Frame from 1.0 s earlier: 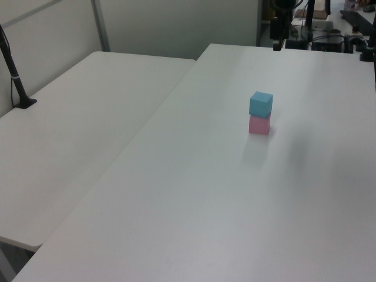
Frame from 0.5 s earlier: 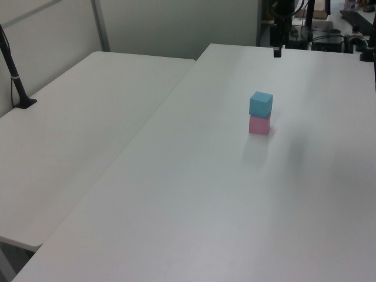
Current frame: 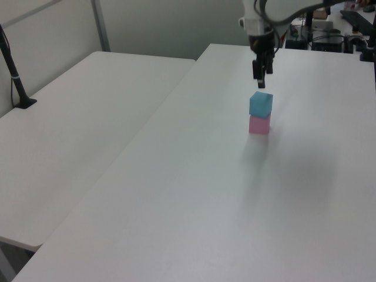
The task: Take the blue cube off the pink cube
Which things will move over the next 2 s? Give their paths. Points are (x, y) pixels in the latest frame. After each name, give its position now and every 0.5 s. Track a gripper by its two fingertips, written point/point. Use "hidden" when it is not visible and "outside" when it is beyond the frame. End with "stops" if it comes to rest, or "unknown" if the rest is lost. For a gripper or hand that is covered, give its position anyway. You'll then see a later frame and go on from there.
blue cube: (261, 105) (261, 104) (262, 86) (252, 87) (225, 113)
gripper: (270, 75)/(263, 88) (265, 98)/(260, 109) (266, 80)/(262, 88) (261, 79)/(257, 87) (224, 108)/(220, 117)

